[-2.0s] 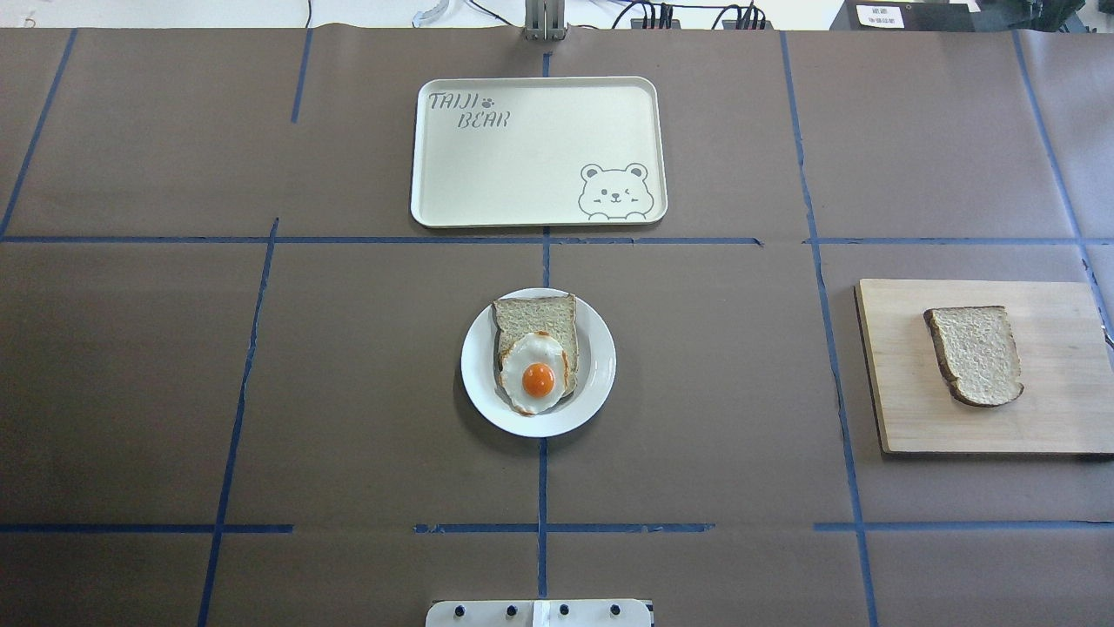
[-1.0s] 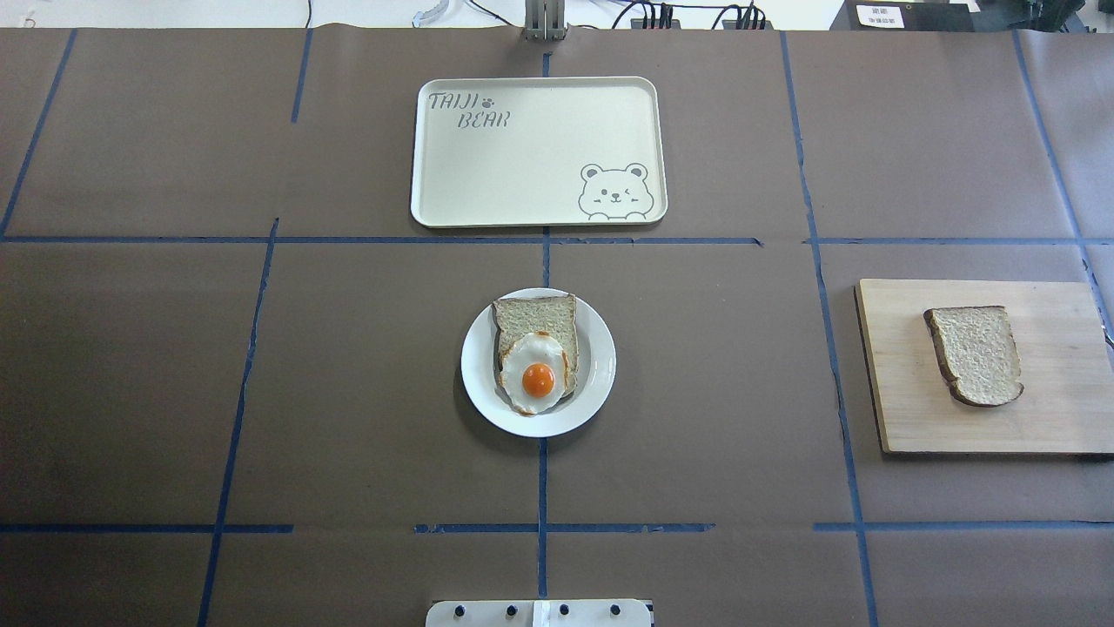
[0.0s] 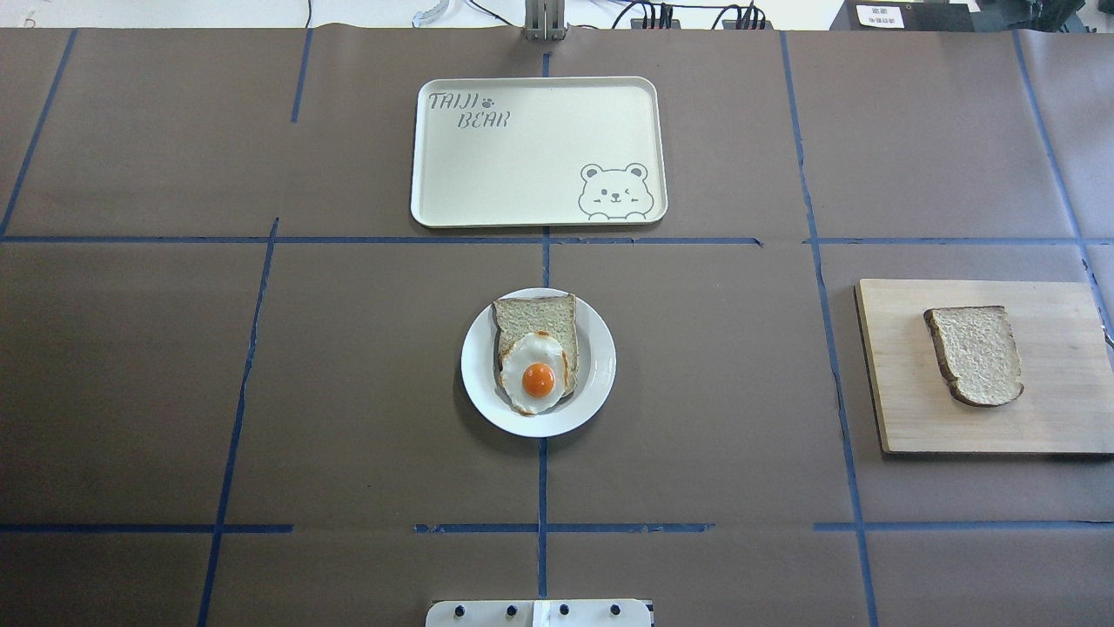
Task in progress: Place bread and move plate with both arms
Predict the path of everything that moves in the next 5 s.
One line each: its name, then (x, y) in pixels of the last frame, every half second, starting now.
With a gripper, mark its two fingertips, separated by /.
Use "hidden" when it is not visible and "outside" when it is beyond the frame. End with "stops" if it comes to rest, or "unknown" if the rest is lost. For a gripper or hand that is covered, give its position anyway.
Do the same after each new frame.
dark-crusted bread slice: (975, 355) (975, 355) (975, 355) (975, 355) (975, 355) (976, 355) (976, 355) (968, 353) (959, 351) (948, 346) (909, 314)
robot's right gripper: outside outside (1068, 330)/outside (1015, 343)/(1075, 348) (983, 348)/(1042, 351) (981, 352)/(1040, 356) (986, 354)/(1026, 357) (995, 356)/(1010, 357) (995, 354)/(998, 354) (982, 344)/(985, 344) (946, 310)/(948, 310)

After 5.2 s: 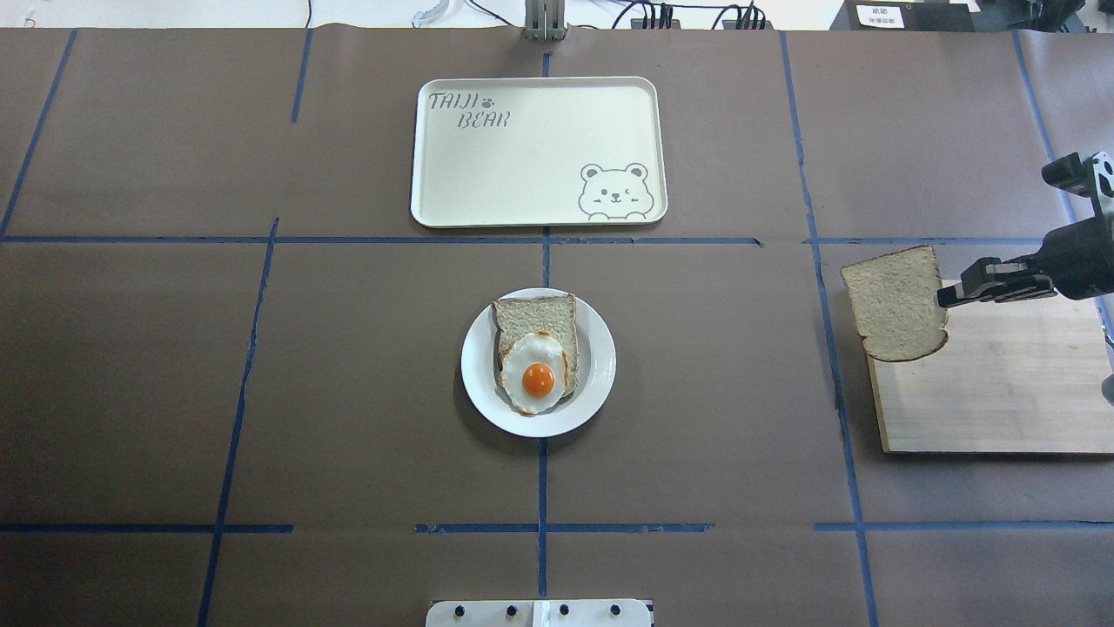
dark-crusted bread slice: (896, 303) (825, 253) (674, 292) (543, 338) (526, 359) (528, 346) stops
robot's left gripper: outside outside outside outside outside outside outside outside outside outside/(43, 225) (158, 236)/(211, 212)
robot's right gripper: (931, 299)/(932, 300) (863, 250)/(864, 250) (703, 259)/(704, 260) (569, 345)/(570, 345) (555, 359)/(556, 359) (562, 339)/(563, 339) (558, 337)/(561, 337) (555, 325)/(579, 329) (610, 257)/(660, 272) (739, 205)/(791, 213) (862, 201)/(923, 191)

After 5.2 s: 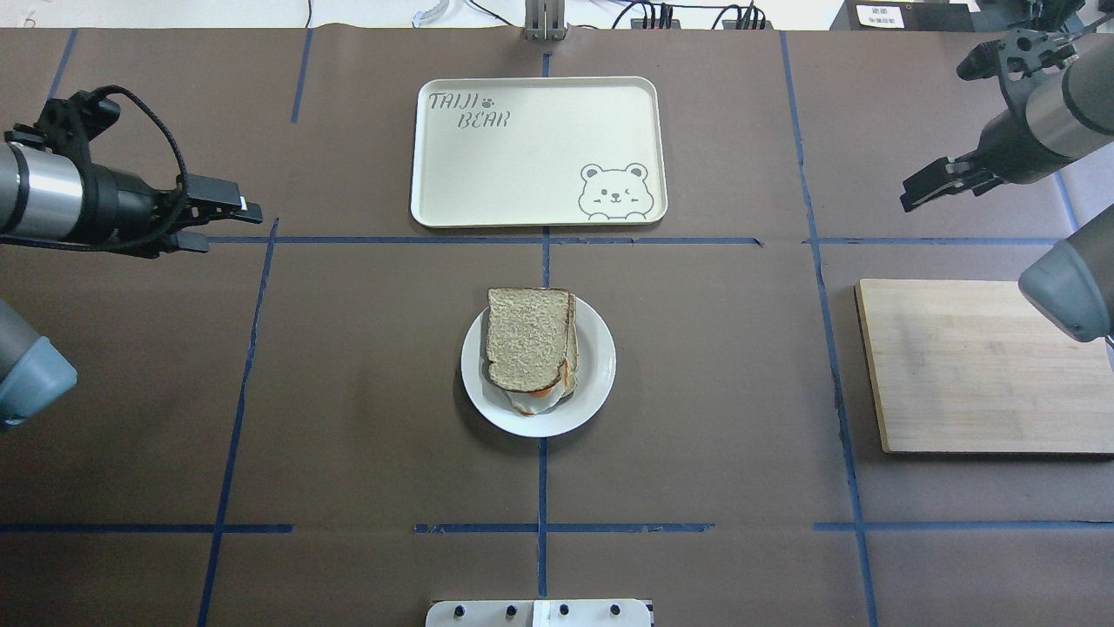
dark-crusted bread slice: (527, 340) (527, 340) (527, 340) (527, 340) (527, 340) (527, 340) (530, 340) (539, 336) (549, 293) (557, 221) (538, 153)
white round plate: (538, 362) (538, 362) (538, 362) (538, 362) (538, 362) (538, 362) (542, 362) (547, 361) (556, 322) (570, 251) (558, 179)
fried egg: (534, 373) (534, 373) (534, 373) (534, 373) (534, 373) (534, 373) (539, 373) (545, 370) (556, 330) (570, 258) (558, 185)
bread slice: (534, 347) (534, 347) (534, 347) (534, 347) (534, 347) (534, 347) (539, 347) (545, 345) (555, 307) (565, 236) (549, 169)
robot's left gripper: (206, 243)/(255, 216) (279, 272)/(313, 239) (361, 325)/(389, 302) (429, 347)/(450, 332) (457, 362)/(474, 350) (475, 373)/(492, 363) (486, 382)/(500, 373) (495, 377)/(499, 375) (506, 336)/(509, 334) (520, 271)/(521, 269) (518, 210)/(519, 207)
robot's right gripper: (899, 205)/(962, 191) (996, 212)/(1060, 196) (1036, 217)/(1097, 203) (1045, 219)/(1106, 207) (1050, 219)/(1110, 207) (1052, 221)/(1112, 209) (1054, 223)/(1112, 211) (1059, 222)/outside (1080, 228)/outside (1106, 242)/outside outside

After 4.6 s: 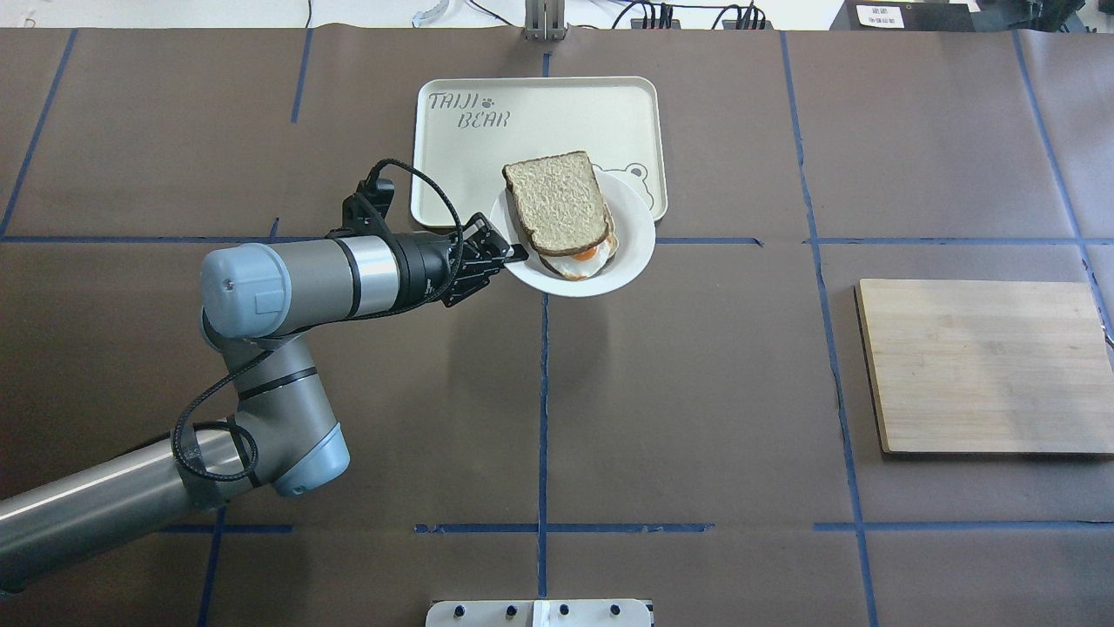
dark-crusted bread slice: (559, 204) (532, 140) (522, 119) stops
white round plate: (573, 233) (554, 165) (543, 140) stops
fried egg: (573, 240) (554, 170) (545, 145) stops
bread slice: (567, 219) (544, 155) (533, 133) stops
robot's left gripper: (521, 257)/(523, 255) (514, 197)/(515, 194) (507, 170)/(508, 167) (513, 170)/(515, 165) (488, 182)/(506, 140) (415, 179)/(455, 131) (299, 183)/(363, 158) (137, 188)/(211, 183) outside/(35, 202) outside outside

